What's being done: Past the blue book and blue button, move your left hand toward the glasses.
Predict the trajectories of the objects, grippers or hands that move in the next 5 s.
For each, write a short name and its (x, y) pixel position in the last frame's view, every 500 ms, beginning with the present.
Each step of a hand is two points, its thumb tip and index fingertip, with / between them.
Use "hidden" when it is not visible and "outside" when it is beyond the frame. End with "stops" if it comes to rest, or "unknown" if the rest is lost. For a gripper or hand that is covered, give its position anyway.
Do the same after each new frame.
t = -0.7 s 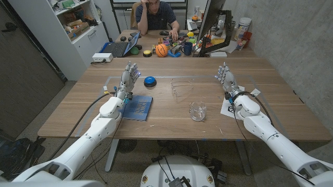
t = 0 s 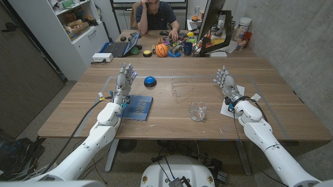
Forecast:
left robot hand: (124, 63)/(130, 64) (129, 55)/(133, 54) (133, 46)/(136, 44) (138, 37)/(139, 33) (149, 37)/(146, 30) (162, 40)/(156, 28) (170, 45)/(165, 30) (174, 52)/(171, 35) (177, 59)/(176, 41) (180, 66)/(181, 47) (184, 75)/(182, 58)

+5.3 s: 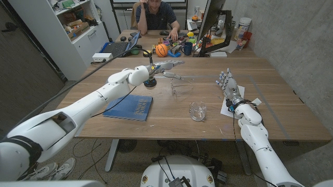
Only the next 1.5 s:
left robot hand: (184, 79)/(184, 62) (181, 84)/(184, 68) (181, 86)/(184, 70) (181, 88)/(184, 72)

